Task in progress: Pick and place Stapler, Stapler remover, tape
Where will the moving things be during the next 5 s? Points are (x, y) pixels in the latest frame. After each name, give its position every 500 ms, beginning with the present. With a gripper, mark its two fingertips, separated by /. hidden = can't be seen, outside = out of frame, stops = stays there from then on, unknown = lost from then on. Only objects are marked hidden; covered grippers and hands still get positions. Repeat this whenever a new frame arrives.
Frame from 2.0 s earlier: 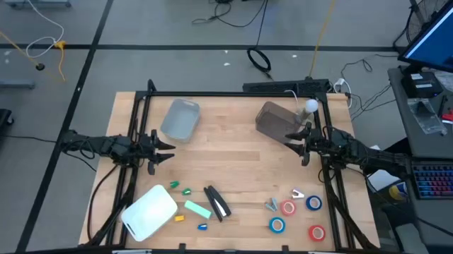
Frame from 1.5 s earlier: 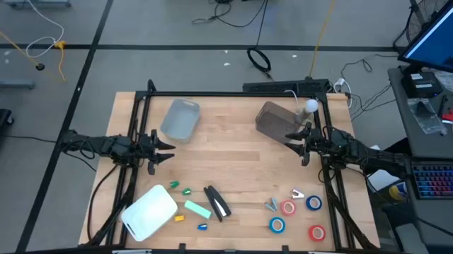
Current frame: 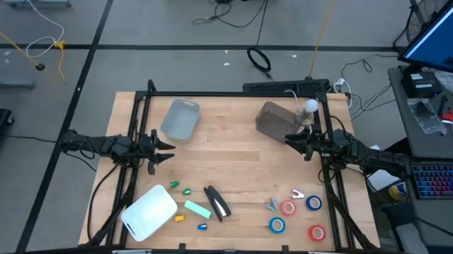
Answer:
robot's left gripper: (176, 149)/(176, 155) (175, 143)/(175, 149) (177, 148)/(174, 154) (200, 158)/(201, 165) (203, 178)/(202, 185) (203, 179)/(202, 186) (205, 175)/(204, 186) (207, 170)/(203, 187) (211, 176)/(202, 191) (216, 187)/(205, 200) (216, 186)/(205, 199)

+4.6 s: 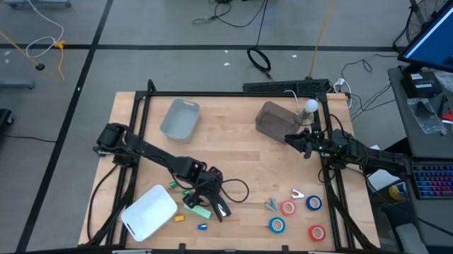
black stapler: (217, 203) (217, 203) (218, 203) (219, 203) (223, 202) (225, 202) (226, 202) (229, 201) (232, 198) (235, 193) (247, 174)
robot's left gripper: (215, 187)/(204, 200) (215, 186)/(205, 199) (218, 186)/(209, 200) (218, 185)/(210, 200) (218, 183)/(213, 192) (222, 183)/(215, 193) (226, 183)/(217, 193) (228, 186)/(220, 194) (229, 186)/(222, 193) (230, 181)/(225, 188) (238, 163)/(236, 171)

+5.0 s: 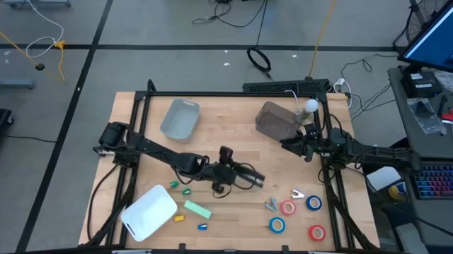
black stapler: (247, 174) (251, 155) (249, 148) (245, 141) (244, 140) (244, 139) (246, 140) (247, 142) (248, 143) stops
robot's left gripper: (238, 163)/(236, 171) (241, 145)/(241, 153) (238, 140)/(238, 147) (233, 132)/(233, 138) (232, 131)/(232, 137) (232, 132)/(232, 137) (235, 132)/(234, 138) (236, 133)/(235, 139) stops
robot's right gripper: (281, 146)/(280, 143) (283, 146)/(278, 142) (277, 146)/(273, 137) (265, 140)/(265, 129) (255, 143)/(255, 134) (254, 142)/(254, 133) (254, 143)/(254, 135) (249, 145)/(249, 139) (250, 145)/(250, 140) (252, 147)/(252, 143) (253, 149)/(253, 145)

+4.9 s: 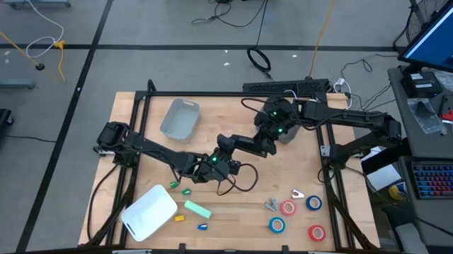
black stapler: (249, 145) (249, 146) (248, 145) (250, 141) (255, 135) (271, 121) (281, 118) (281, 120) stops
robot's left gripper: (238, 135)/(238, 141) (238, 134)/(237, 141) (234, 131)/(234, 138) (227, 130)/(229, 137) (219, 131)/(222, 139) (222, 141)/(228, 150) (224, 149)/(229, 158) stops
robot's right gripper: (253, 149)/(253, 145) (253, 149)/(253, 145) (253, 149)/(253, 145) (252, 146)/(253, 141) (261, 135)/(263, 131) (277, 118)/(280, 113) (279, 123)/(282, 118) stops

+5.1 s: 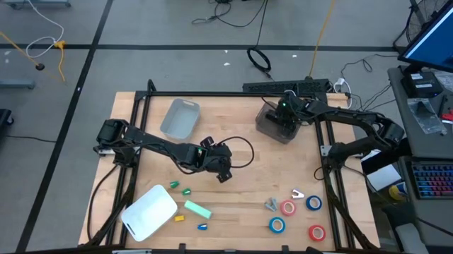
mint green stapler: (197, 209) (197, 209) (197, 209) (197, 209) (197, 209) (197, 209) (197, 209) (198, 209) (198, 209) (199, 209) (205, 202)
robot's left gripper: (224, 151)/(229, 161) (224, 151)/(229, 161) (224, 152)/(229, 161) (229, 159)/(233, 168) (221, 168)/(221, 179) (209, 193)/(205, 204) (197, 199)/(194, 211) (192, 199)/(188, 210) (192, 200)/(187, 210) (190, 204)/(188, 209) (195, 199)/(194, 205)
robot's right gripper: (281, 122)/(284, 116) (278, 117)/(281, 111) (281, 134)/(282, 128) (294, 137)/(295, 131) (290, 137)/(291, 132) stops

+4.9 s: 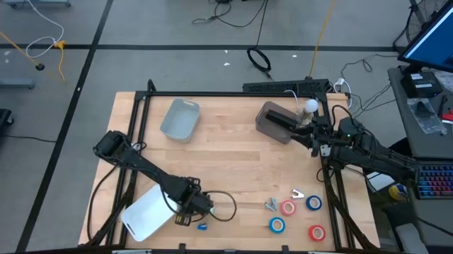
mint green stapler: (201, 206) (219, 184) (224, 159) (226, 154) (227, 153) (228, 153) hidden hidden hidden hidden (244, 140)
robot's left gripper: (192, 201)/(190, 207) (211, 180)/(211, 186) (214, 158)/(216, 164) (217, 155)/(219, 160) (222, 155)/(225, 160) (224, 151)/(226, 157) (225, 151)/(228, 156) (226, 151)/(229, 157) (226, 151)/(229, 157) (222, 148)/(227, 160) (210, 146)/(215, 158)
robot's right gripper: (290, 136)/(291, 131) (288, 141)/(285, 136) (266, 147)/(266, 140) (254, 145)/(253, 136) (245, 153)/(243, 140) (242, 156)/(239, 143) (240, 157)/(236, 144) (239, 154)/(236, 144) (239, 151)/(237, 145) (241, 149)/(240, 144) (253, 140)/(253, 134)

